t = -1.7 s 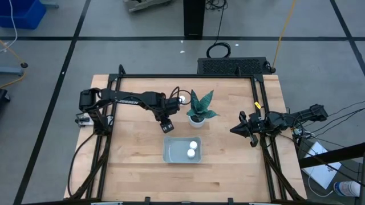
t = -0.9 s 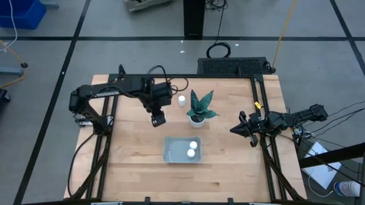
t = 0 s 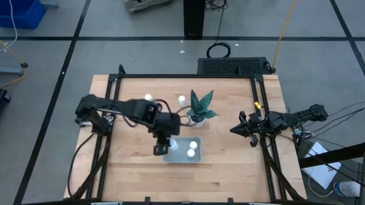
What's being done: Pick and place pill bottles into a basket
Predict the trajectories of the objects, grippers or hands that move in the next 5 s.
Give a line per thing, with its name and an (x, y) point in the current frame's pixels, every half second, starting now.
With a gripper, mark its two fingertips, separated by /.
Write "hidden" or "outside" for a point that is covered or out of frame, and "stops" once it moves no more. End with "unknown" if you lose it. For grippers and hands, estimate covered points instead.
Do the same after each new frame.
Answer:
white pill bottle: (173, 144) hidden hidden (182, 153) stops
robot's left gripper: (170, 138)/(170, 145) (175, 142)/(174, 149) (177, 145)/(177, 152) (177, 147)/(177, 153) (180, 149)/(180, 156) (182, 148)/(181, 156) (177, 147)/(177, 153) (160, 120)/(160, 126) (135, 85)/(139, 93) (136, 77)/(145, 84) (143, 81)/(150, 86)

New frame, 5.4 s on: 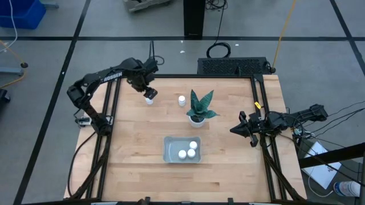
white pill bottle: (149, 99) (149, 99) (149, 99) (149, 99) (149, 99) (148, 99) (145, 97) (141, 96) (141, 97) (139, 96) (140, 93)
robot's left gripper: (142, 93)/(148, 97) (144, 94)/(150, 99) (145, 93)/(151, 97) (144, 91)/(151, 96) (143, 93)/(149, 98) (143, 95)/(149, 99) (137, 90)/(143, 96) (133, 94)/(141, 97) (138, 97)/(145, 95) (137, 102)/(143, 99) (134, 101)/(140, 97)

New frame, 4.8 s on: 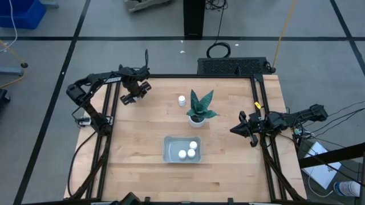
white pill bottle: (137, 96) (144, 89) (148, 86) (152, 85) (153, 84) (151, 85) (152, 81) (152, 70) (153, 59) (153, 52) (154, 55)
robot's left gripper: (135, 102)/(141, 98) (134, 97)/(141, 93) (144, 84)/(150, 78) (145, 89)/(154, 82) (148, 91)/(157, 83) (149, 90)/(153, 86) (151, 83)/(156, 80) (154, 70)/(157, 65) (153, 57)/(154, 53) (158, 52)/(157, 51) (158, 52)/(157, 53)
robot's right gripper: (230, 131)/(230, 131) (230, 131)/(230, 131) (230, 131)/(230, 131) (230, 131)/(230, 131) (230, 131)/(230, 131) (230, 131)/(230, 131) (230, 131)/(230, 131) (230, 131)/(230, 131) (246, 104)/(246, 104) (238, 103)/(238, 103) (224, 104)/(224, 104)

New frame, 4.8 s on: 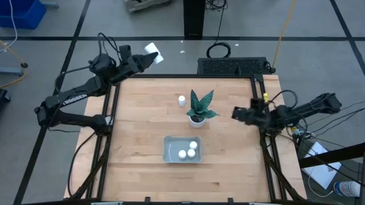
white pill bottle: (154, 53) (155, 59) (156, 64) (156, 70) (157, 72) (159, 73) (159, 73) (160, 73) (160, 73) (161, 75) (171, 92)
robot's left gripper: (158, 52)/(157, 52) (157, 53)/(155, 55) (160, 62)/(157, 66) (162, 67)/(160, 71) (163, 70)/(161, 73) (165, 70)/(164, 74) (166, 71)/(165, 74) (166, 72)/(165, 75) (165, 70)/(163, 76) (142, 57)/(139, 66) (123, 60)/(126, 66)
robot's right gripper: (237, 108)/(237, 108) (205, 96)/(201, 95) (184, 84)/(178, 84) (172, 80)/(167, 79) (170, 76)/(165, 75) (168, 77)/(164, 77) (167, 75)/(164, 76) (167, 75)/(165, 75) (166, 77)/(165, 76) (168, 77)/(166, 75) (177, 92)/(177, 90)

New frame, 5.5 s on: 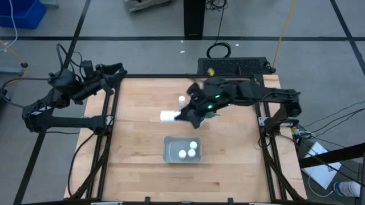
white pill bottle: (171, 116) hidden hidden hidden (186, 143) (187, 144) (185, 145) (184, 146) stops
robot's left gripper: (123, 63)/(128, 70) (125, 68)/(131, 75) (128, 71)/(134, 79) (129, 73)/(136, 81) (129, 73)/(136, 81) (129, 74)/(136, 82) (130, 75)/(137, 83) (130, 75)/(137, 84) (130, 75)/(137, 84) (130, 75)/(137, 84) (136, 76)/(144, 86)
robot's right gripper: (177, 114)/(179, 111) (182, 138)/(185, 134) (187, 141)/(190, 137) (186, 141)/(189, 137) (186, 144)/(190, 139) (186, 144)/(190, 139) (183, 147)/(187, 143) (182, 147)/(187, 142) (181, 147)/(187, 141) (178, 137)/(181, 134) (183, 111)/(183, 111)

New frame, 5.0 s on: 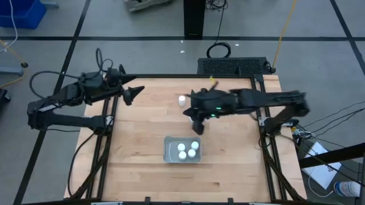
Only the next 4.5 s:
robot's left gripper: (136, 76)/(144, 86) (145, 78)/(153, 87) (151, 80)/(160, 89) (159, 83)/(168, 91) (166, 87)/(175, 93) (173, 86)/(182, 94) (175, 92)/(184, 101) (178, 94)/(186, 102) stops
robot's right gripper: (183, 111)/(183, 111) (222, 107)/(222, 107) (231, 113)/(231, 113) (232, 115)/(232, 115) (230, 118)/(230, 118) (230, 118)/(230, 118) (230, 118)/(230, 118) (233, 113)/(233, 113) stops

